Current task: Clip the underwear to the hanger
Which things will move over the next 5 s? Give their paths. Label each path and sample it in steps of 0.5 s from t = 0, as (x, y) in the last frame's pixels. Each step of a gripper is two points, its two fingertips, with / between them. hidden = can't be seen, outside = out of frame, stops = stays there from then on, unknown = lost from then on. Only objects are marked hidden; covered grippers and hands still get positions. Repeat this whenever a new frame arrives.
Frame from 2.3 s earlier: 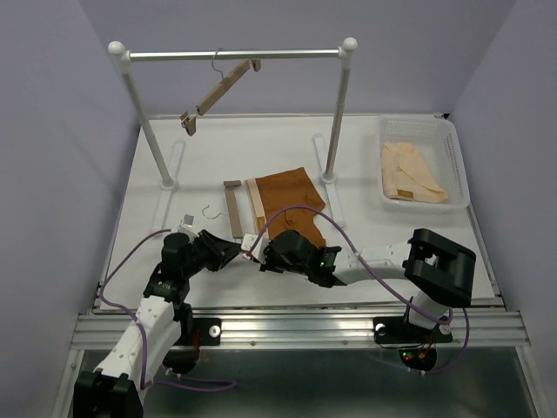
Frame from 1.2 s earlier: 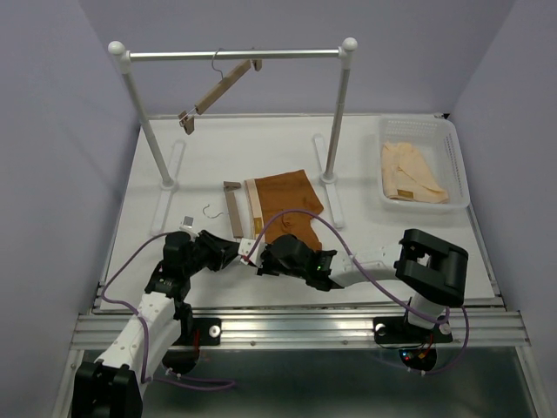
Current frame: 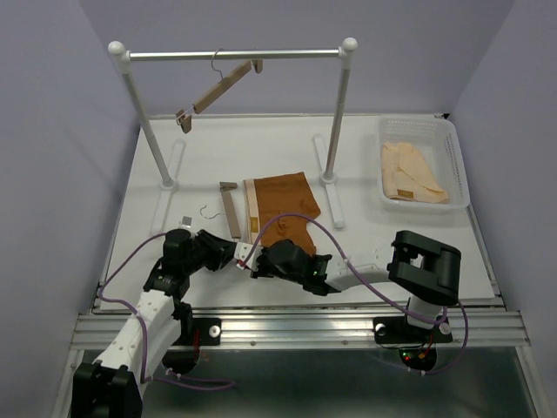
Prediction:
brown underwear with beige waistband: (280, 220) (280, 221) (279, 221) (279, 221) (279, 221) (279, 221) (278, 222) (278, 224) (281, 228) (286, 232) (287, 233)
wooden clip hanger: (231, 217) (232, 217) (233, 218) (234, 218) (233, 218) (231, 219) (230, 219) (231, 219) (237, 219) (244, 218) (245, 218)
robot's right gripper: (248, 256)/(248, 256) (247, 255)/(247, 255) (246, 255)/(246, 255) (246, 255)/(246, 255) (246, 256)/(246, 256) (246, 256)/(246, 256) (243, 263)/(247, 248) (237, 254)/(253, 226) (239, 207)/(257, 199) (234, 217)/(254, 216) (236, 216)/(256, 220)

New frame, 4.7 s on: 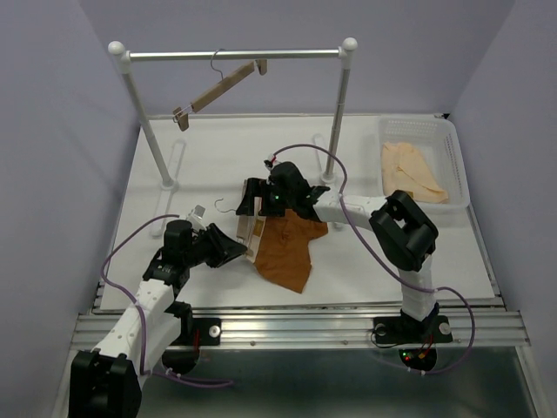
brown underwear with beige waistband: (286, 233) (287, 233) (288, 234) (289, 235) (290, 235) (292, 236) (300, 240) (305, 244) stops
wooden clip hanger: (245, 218) (245, 219) (246, 219) (246, 219) (246, 220) (249, 219) (259, 225) (267, 233) (269, 238) stops
robot's left gripper: (241, 252)/(246, 248) (242, 253)/(247, 249) (243, 254)/(248, 250) (244, 254)/(249, 250) (245, 256)/(249, 252) (242, 257)/(253, 247) (230, 241)/(246, 229) (231, 225)/(247, 211) (239, 204)/(251, 196) (238, 201)/(248, 196) (241, 204)/(247, 201)
robot's right gripper: (236, 213)/(256, 215) (235, 215)/(254, 220) (233, 213)/(247, 219) (237, 216)/(244, 219) (239, 218)/(245, 221) (241, 217)/(247, 219) (251, 225)/(257, 226) (259, 237)/(263, 236) (262, 243)/(265, 240) (263, 247)/(266, 244) (263, 250)/(266, 246)

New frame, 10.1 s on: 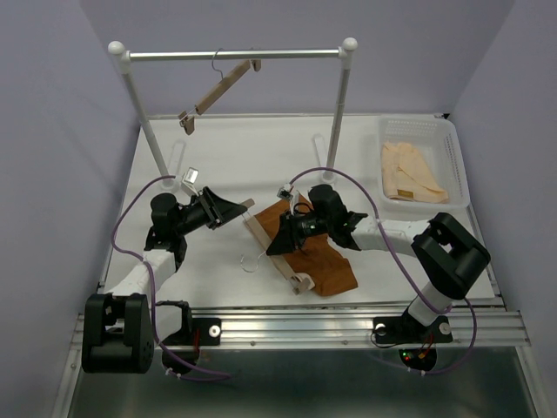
brown underwear with beige waistband: (305, 246) (305, 246) (303, 246) (300, 249) (298, 251) (296, 254) (295, 255) (294, 256) (293, 257) stops
wooden clip hanger: (270, 246) (270, 246) (264, 242) (260, 238) (257, 239) (254, 240) (253, 240) (251, 242) (251, 243) stops
robot's left gripper: (243, 210)/(246, 207) (243, 210)/(246, 208) (238, 203)/(243, 199) (234, 200)/(242, 195) (237, 193)/(245, 188) (240, 188)/(247, 185) (242, 189)/(247, 188) (243, 190)/(247, 189) (246, 191)/(246, 191) (245, 191)/(245, 191) (241, 198)/(242, 198)
robot's right gripper: (266, 253)/(268, 251) (266, 254)/(268, 251) (260, 248)/(262, 246) (259, 239)/(259, 239) (257, 238)/(258, 238) (254, 241)/(254, 241) (253, 243)/(253, 243) (251, 243)/(251, 243) (251, 244)/(251, 244) (249, 244)/(258, 242) (264, 237)/(278, 233)

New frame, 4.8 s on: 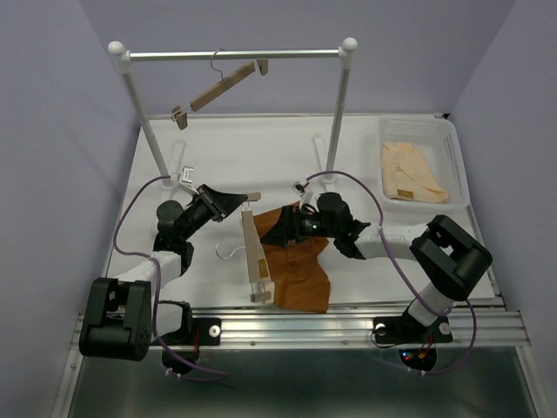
wooden clip hanger: (252, 246) (243, 249) (239, 244) (237, 242) (236, 242) (236, 242) (236, 242) (236, 242) (237, 241) stops
robot's left gripper: (244, 195)/(245, 195) (233, 199)/(234, 198) (235, 198)/(236, 197) (236, 193)/(238, 192) (238, 194)/(239, 193) (238, 195)/(240, 194) (239, 196)/(240, 195) (240, 193)/(241, 193) (243, 192)/(244, 192) (246, 191)/(247, 191) (253, 194)/(253, 194)
robot's right gripper: (260, 241)/(272, 237) (262, 217)/(278, 217) (278, 209)/(297, 213) (264, 194)/(280, 181) (273, 210)/(283, 197) (272, 210)/(279, 196) (270, 205)/(270, 205) (282, 207)/(282, 207) (274, 208)/(274, 208) (270, 211)/(270, 211) (269, 207)/(269, 207)

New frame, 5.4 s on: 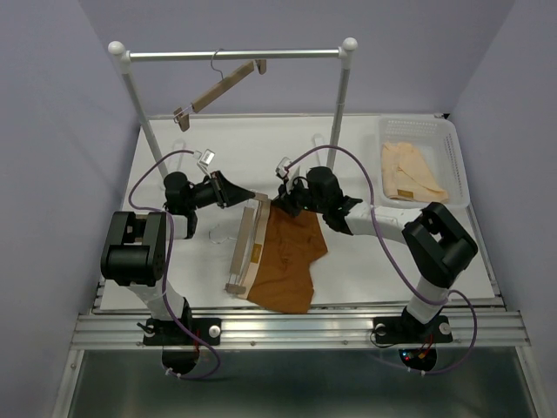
robot's left gripper: (253, 193)/(254, 193) (253, 194)/(253, 194) (251, 196)/(252, 196) (251, 195)/(253, 195) (251, 193)/(253, 193) (250, 193)/(255, 193) (247, 193)/(256, 192) (220, 201)/(238, 192) (215, 235)/(233, 222) (220, 244)/(235, 231) (225, 252)/(233, 237)

